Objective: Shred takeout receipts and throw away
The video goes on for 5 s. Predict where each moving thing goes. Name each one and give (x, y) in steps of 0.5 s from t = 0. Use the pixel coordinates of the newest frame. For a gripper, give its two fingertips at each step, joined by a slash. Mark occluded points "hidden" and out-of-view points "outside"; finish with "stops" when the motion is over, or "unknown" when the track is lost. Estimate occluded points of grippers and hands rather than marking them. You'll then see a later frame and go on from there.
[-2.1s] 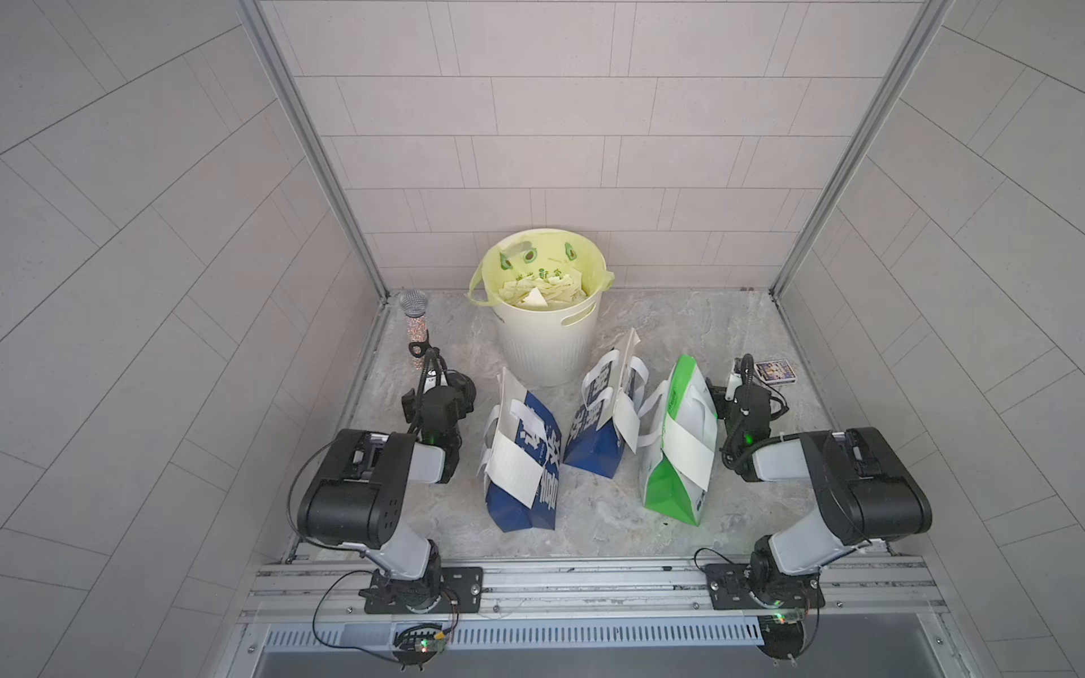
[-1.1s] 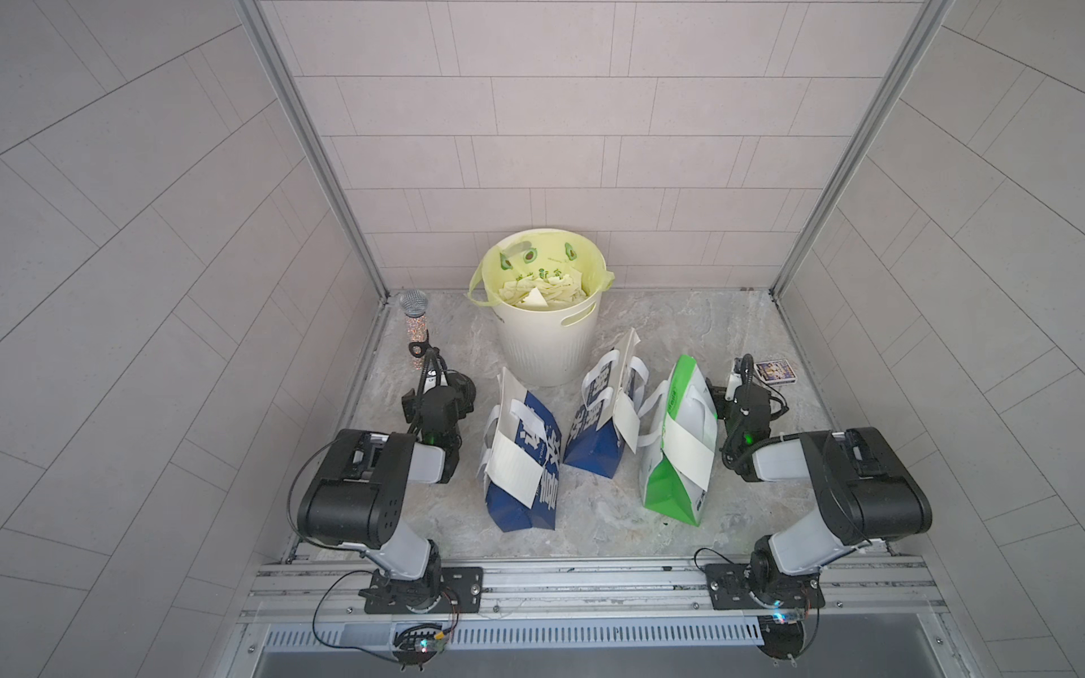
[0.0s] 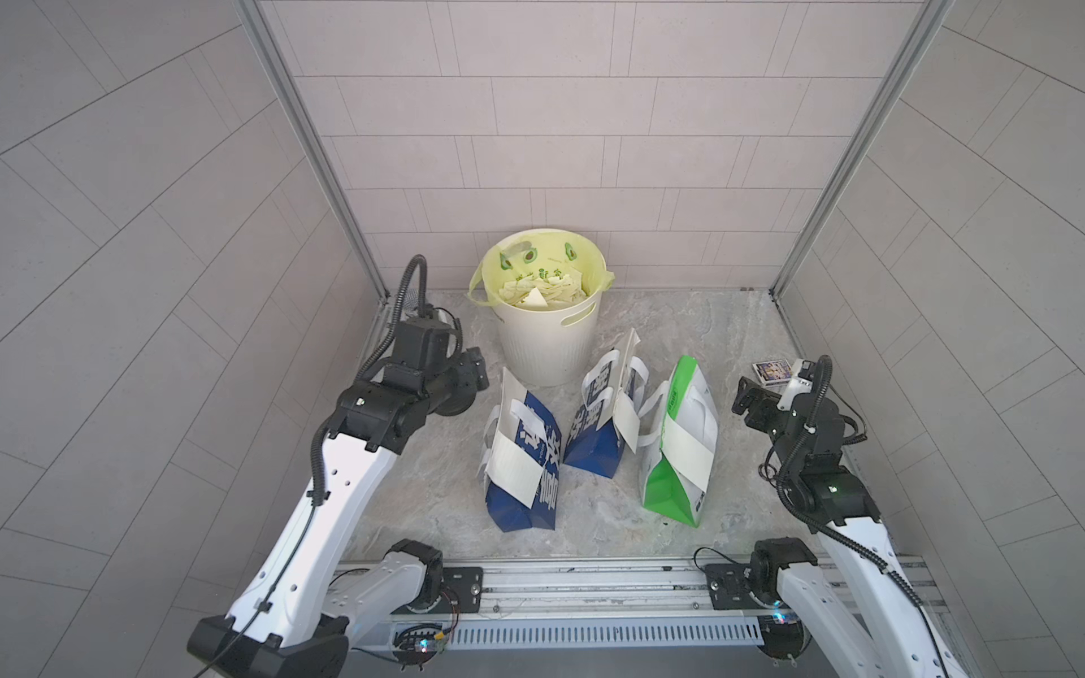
blue and white takeout bag: (520, 454) (520, 454) (520, 454) (518, 448) (514, 436) (511, 431) (507, 428) (498, 427) (490, 427) stops
white paper receipt: (514, 468) (513, 468) (512, 468) (509, 466) (503, 464) (499, 463) (502, 464) (510, 467) (529, 473) (543, 452) (556, 424)
left gripper: (461, 356)/(481, 361) (498, 383)/(510, 387) (507, 393)/(514, 395) (505, 396)/(510, 398) (497, 399)/(502, 401) (494, 399)/(499, 400) (490, 396)/(495, 398) (481, 395)/(487, 397) (476, 394)/(488, 397) (504, 382)/(513, 385) (541, 369)/(543, 370)
right gripper: (736, 388)/(751, 381) (725, 377)/(743, 372) (683, 375)/(705, 367) (578, 428)/(599, 405) (523, 474)/(535, 448) (510, 478)/(517, 456) (510, 475)/(514, 463) (510, 468)/(512, 465) (534, 472)/(536, 469) (549, 449)/(550, 446) (560, 420)/(562, 417)

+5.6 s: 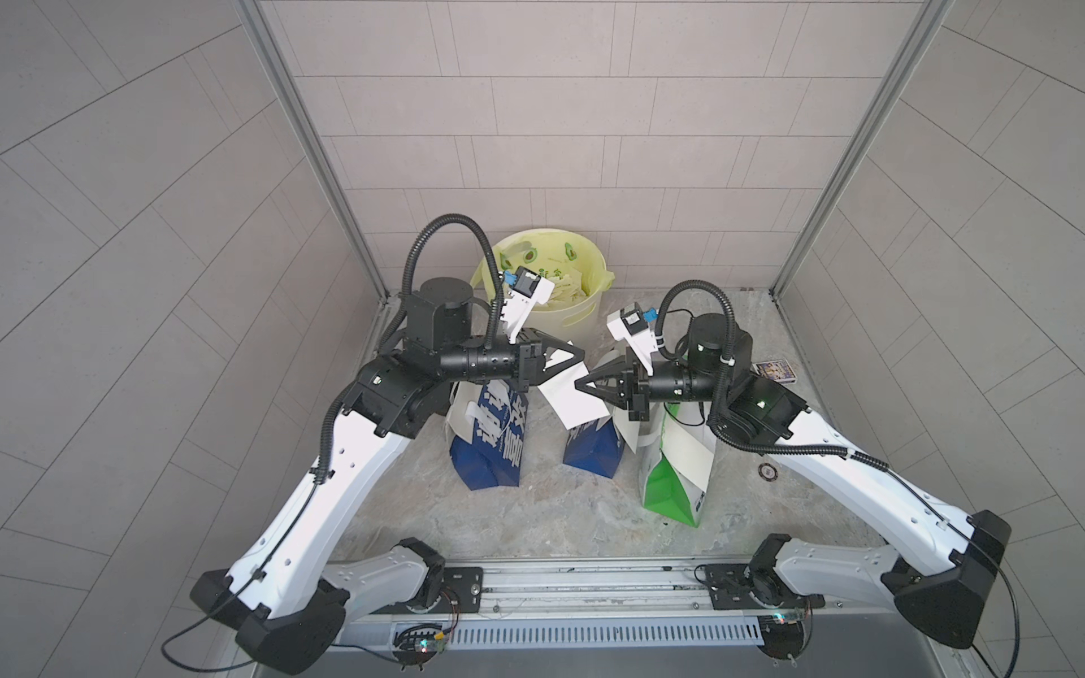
white paper receipt: (571, 390) (578, 386) (581, 384) (579, 378) (589, 370) (615, 367) (630, 354) (637, 357) (633, 343) (625, 324) (613, 310)
left gripper: (585, 353)/(580, 353) (586, 346)/(583, 347) (586, 342)/(584, 344) (577, 337)/(576, 341) (553, 325)/(554, 329) (540, 299)/(543, 303) (554, 270)/(559, 273) (554, 265)/(568, 268) (539, 247)/(561, 248) (549, 265)/(573, 269) (579, 297)/(597, 305)
right gripper: (575, 385)/(576, 381) (573, 374)/(580, 369) (576, 366)/(583, 361) (586, 362)/(588, 358) (596, 353)/(598, 349) (614, 337)/(615, 333) (631, 325)/(633, 321) (637, 331)/(638, 327) (636, 316)/(638, 313) (635, 295)/(638, 291) (626, 278)/(630, 275)

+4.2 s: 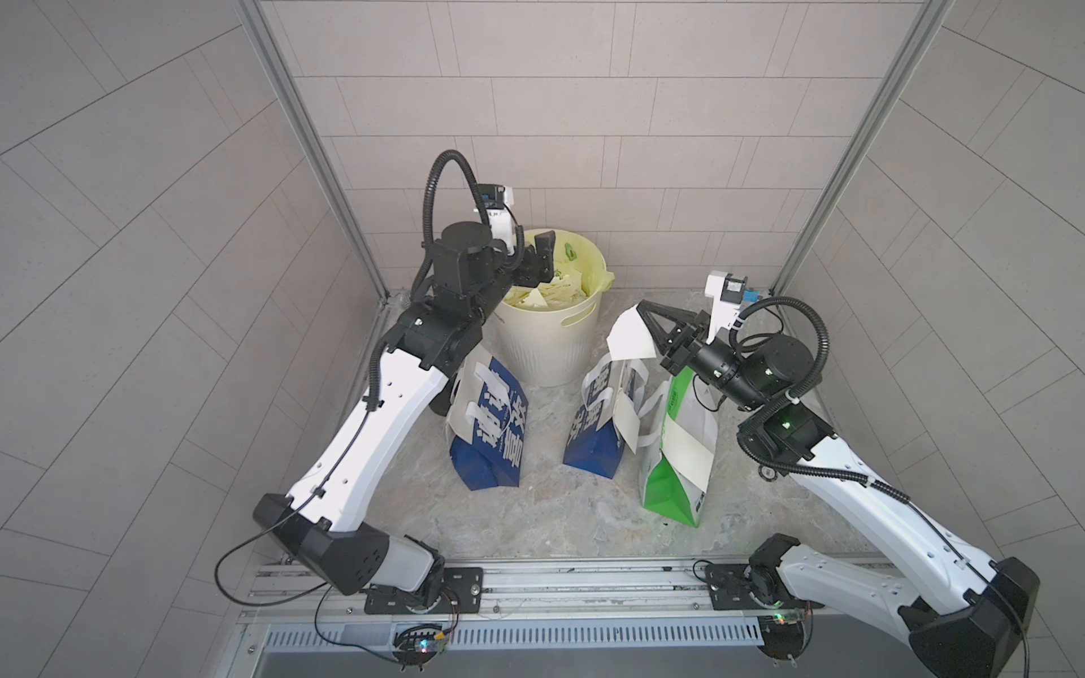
white paper receipt: (631, 334) (621, 318) (607, 307) (601, 315) (595, 342) (595, 366) (598, 377) (600, 378) (600, 380) (602, 380) (603, 371)
left gripper: (532, 237)/(554, 236) (560, 284)/(585, 292) (593, 297)/(602, 303) (595, 306)/(598, 311) (595, 334)/(596, 337) (597, 356)/(597, 359) (601, 363)/(600, 367) (602, 364)/(600, 368) (599, 362)/(601, 368) (602, 360)/(602, 363) (600, 348)/(600, 352)
right gripper: (637, 307)/(639, 303) (633, 287)/(636, 283) (619, 275)/(622, 271) (611, 299)/(623, 287) (609, 340)/(623, 320) (608, 363)/(619, 342) (605, 363)/(611, 350) (603, 359)/(604, 354) stops

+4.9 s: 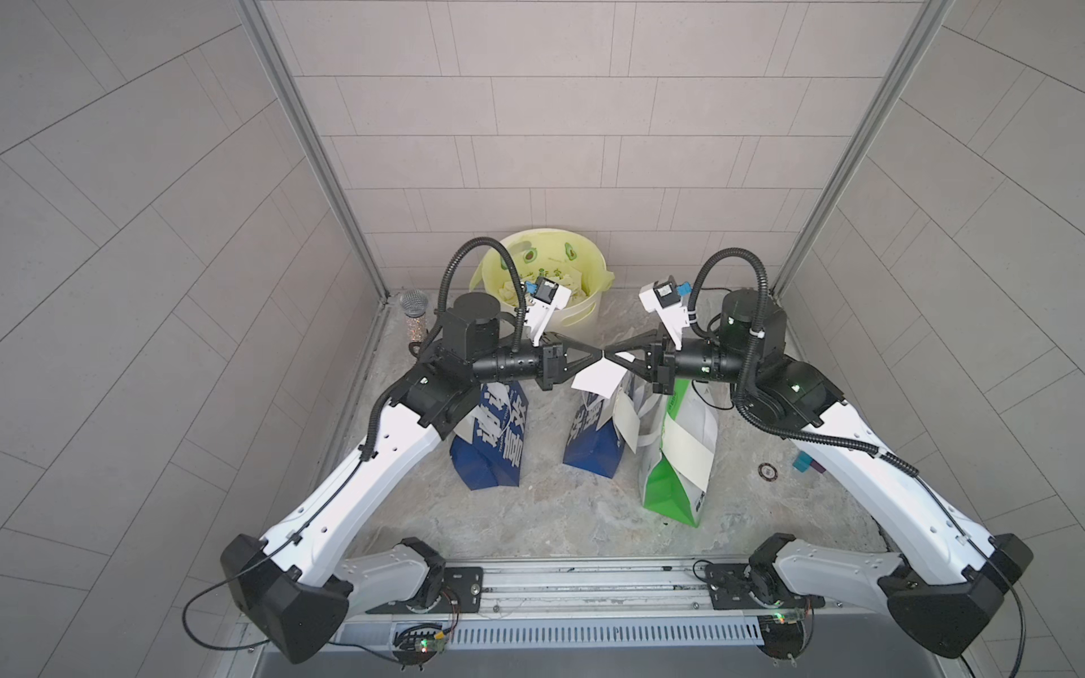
white paper receipt: (602, 375) (607, 349) (612, 319) (622, 315) (614, 312) (605, 308) (592, 303) (570, 268) (563, 273) hidden hidden
left gripper: (602, 351)/(602, 354) (590, 331)/(590, 334) (563, 251)/(566, 254) (558, 268)/(571, 271) (559, 277)/(580, 288) (565, 284)/(584, 297) (577, 291)/(584, 297) (562, 265)/(565, 268) (546, 261)/(562, 264) (576, 284)/(597, 290) (614, 315)/(632, 323)
right gripper: (604, 353)/(605, 349) (610, 342)/(612, 339) (619, 300)/(621, 297) (627, 297)/(629, 293) (620, 293)/(622, 290) (611, 292)/(617, 286) (602, 292)/(613, 280) (621, 295)/(645, 280) (636, 303)/(665, 289) (648, 313)/(679, 302) (664, 321)/(696, 312)

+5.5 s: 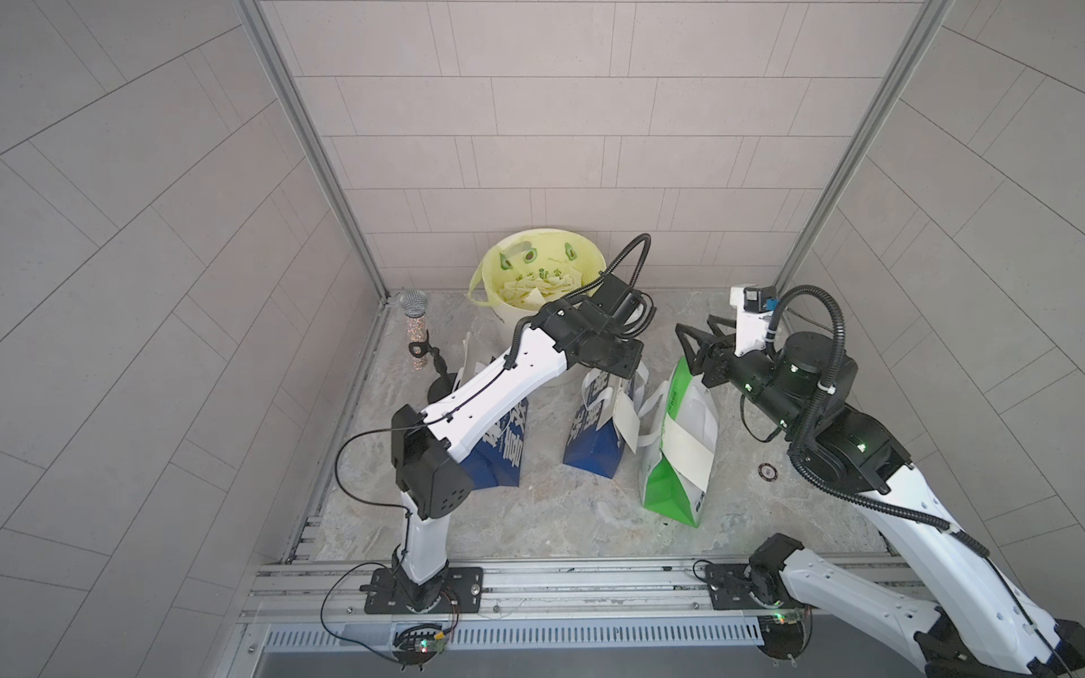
blue and white takeout bag: (605, 410) (595, 414) (593, 406) (601, 388) (604, 378) (605, 378) (601, 383) (595, 396) (592, 420) stops
white paper receipt: (624, 419) (602, 420) (586, 415) (588, 406) (591, 402) (592, 403) (591, 407) (590, 413) (592, 422) (598, 425) (613, 399)
left gripper: (624, 353)/(639, 358) (613, 355)/(618, 358) (598, 349)/(602, 352) (598, 342)/(601, 345) (603, 337)/(604, 340) (603, 336)/(603, 340) (600, 340)/(600, 344) (595, 349)/(597, 352) (592, 363)/(595, 367) (589, 360)/(597, 367) (576, 319)/(595, 328)
right gripper: (676, 327)/(709, 319) (659, 344)/(686, 332) (627, 379)/(647, 360) (607, 410)/(624, 386) (603, 420)/(616, 396) (603, 421)/(613, 403) (602, 418)/(606, 411) (598, 416)/(600, 413) (597, 425)/(599, 422) (610, 428)/(612, 425) (625, 403)/(627, 400)

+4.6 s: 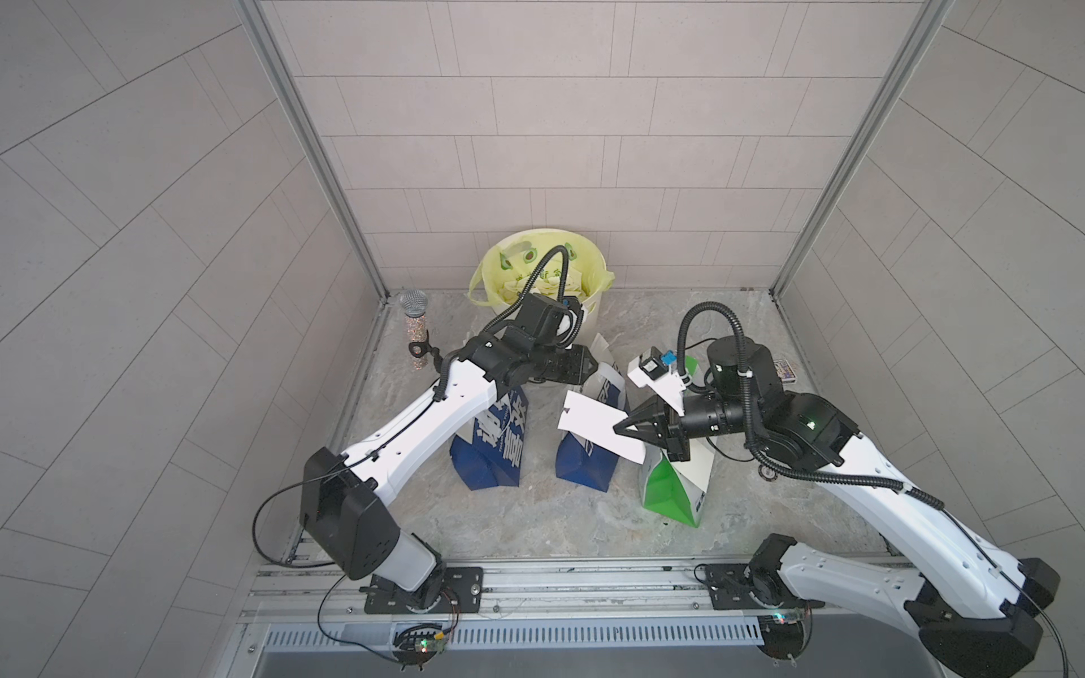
white paper receipt: (602, 425) (615, 395) (615, 368) (605, 352) (563, 335) (537, 325) (512, 315) (544, 302) (553, 295) (557, 297) (580, 324)
left gripper: (588, 358)/(598, 366) (574, 313)/(594, 322) (599, 312)/(611, 318) (609, 314)/(612, 318) (572, 308)/(573, 312) (540, 298)/(542, 302) (509, 288)/(510, 292) (543, 273)/(545, 277) (552, 264)/(553, 268) (554, 262)/(557, 266) (554, 273)/(566, 278)
right gripper: (614, 429)/(615, 425) (627, 399)/(629, 396) (623, 372)/(625, 368) (617, 357)/(618, 354) (614, 340)/(616, 337) (581, 304)/(588, 300) (548, 268)/(559, 263) (588, 287)/(609, 275) (578, 288)/(589, 280) (567, 287)/(571, 284) (588, 315)/(590, 312)

